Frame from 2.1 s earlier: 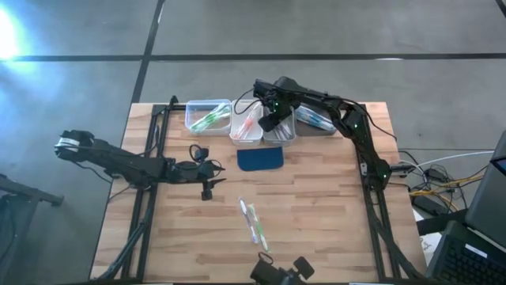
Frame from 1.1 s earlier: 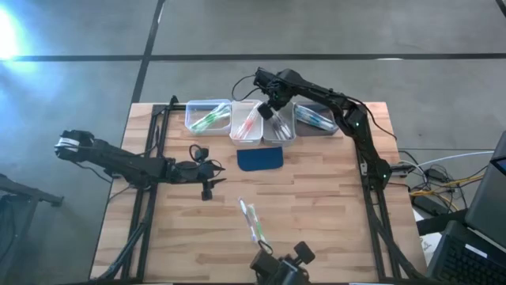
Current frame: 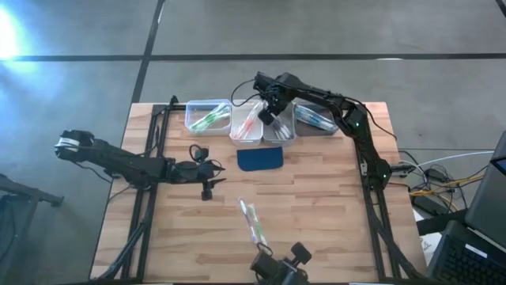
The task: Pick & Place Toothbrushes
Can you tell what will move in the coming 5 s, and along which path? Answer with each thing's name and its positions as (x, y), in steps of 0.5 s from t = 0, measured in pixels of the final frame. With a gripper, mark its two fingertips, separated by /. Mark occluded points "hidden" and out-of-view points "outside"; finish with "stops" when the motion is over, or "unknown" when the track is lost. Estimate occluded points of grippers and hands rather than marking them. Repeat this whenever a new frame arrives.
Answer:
robot's right gripper: (276, 113)/(276, 113) (273, 104)/(273, 104) (271, 109)/(271, 109) (270, 104)/(270, 104) (276, 99)/(276, 99) (284, 121)/(284, 121) (298, 147)/(298, 147) (310, 158)/(310, 158) (323, 164)/(323, 164) (329, 163)/(329, 162) (331, 161)/(331, 161)

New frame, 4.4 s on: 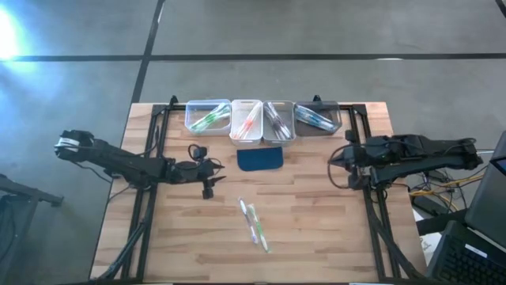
green wrapped toothbrush: (259, 228) (259, 228) (259, 228) (259, 228) (259, 228) (259, 228) (261, 225) (263, 221) (260, 213) (233, 195) (208, 178)
robot's left gripper: (225, 167)/(226, 176) (229, 170)/(231, 179) (241, 185)/(239, 195) (257, 215)/(251, 223) (263, 224)/(257, 231) (263, 226)/(256, 231) (262, 229)/(259, 231) (269, 228)/(269, 228) (266, 213)/(266, 214) (231, 174)/(231, 175) (213, 182)/(213, 182)

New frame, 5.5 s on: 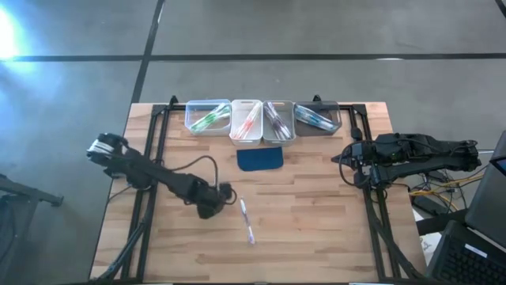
green wrapped toothbrush: hidden (221, 203) (219, 202) (218, 202) (218, 202) (218, 202) (218, 202) (218, 202) (218, 202) (216, 202) (213, 196)
robot's left gripper: (216, 193)/(216, 193) (221, 204)/(220, 205) (221, 203)/(217, 206) (227, 207)/(219, 213) (234, 208)/(236, 219) (223, 206)/(231, 211) (211, 195)/(221, 196) (217, 204)/(227, 204) (220, 211)/(229, 211) (219, 210)/(225, 211) (210, 204)/(212, 204)

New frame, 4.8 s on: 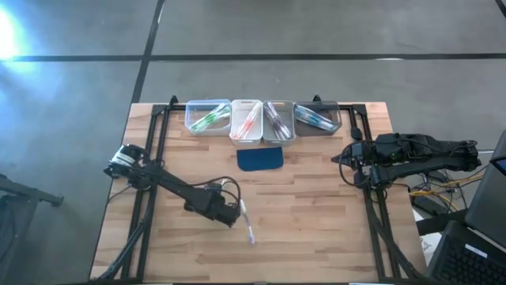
green wrapped toothbrush: (215, 201) (209, 188) (205, 161) (205, 137) (206, 116) (205, 111) (207, 109) (208, 112) stops
robot's left gripper: (216, 208)/(218, 208) (209, 197)/(210, 197) (202, 168)/(204, 169) (198, 138)/(198, 139) (200, 116)/(200, 117) (195, 108)/(196, 109) (197, 106)/(198, 107) (202, 109)/(203, 110) (204, 114)/(205, 115) (204, 116)/(205, 117) (201, 116)/(203, 121)

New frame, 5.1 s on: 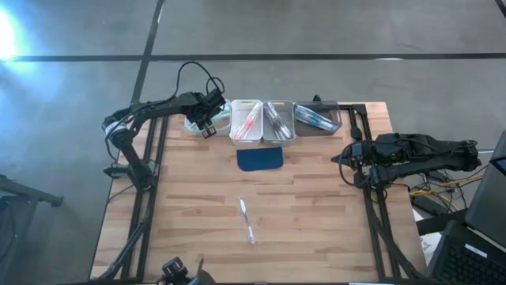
robot's left gripper: (200, 115)/(203, 121) (197, 112)/(202, 122) (195, 106)/(201, 115) (224, 129)/(224, 141) (246, 179)/(239, 189) (249, 198)/(240, 207) (247, 203)/(238, 211) (245, 206)/(238, 212) (243, 207)/(239, 211) stops

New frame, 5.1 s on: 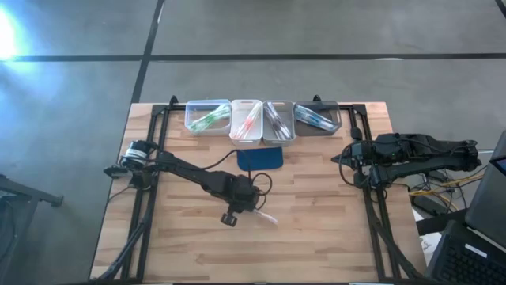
blue and white wrapped toothbrush: (256, 212) (275, 205) (292, 195) (301, 179) (301, 173) (302, 158) (303, 152) (304, 152) (304, 149) (303, 139) (302, 128)
robot's left gripper: (244, 207)/(243, 208) (252, 203)/(251, 204) (285, 196)/(285, 197) (299, 178)/(299, 179) (301, 173)/(301, 175) (301, 159)/(301, 160) (301, 152)/(301, 153) (301, 152)/(301, 153) (301, 152)/(301, 154) (299, 150)/(301, 161) (256, 150)/(258, 163)
robot's right gripper: (331, 161)/(331, 161) (331, 161)/(331, 161) (330, 160)/(330, 160) (325, 162)/(325, 162) (320, 161)/(320, 158) (314, 160)/(314, 150) (307, 163)/(306, 151) (301, 160)/(301, 150) (298, 152)/(299, 149) (299, 150)/(299, 149) (302, 137)/(302, 136)

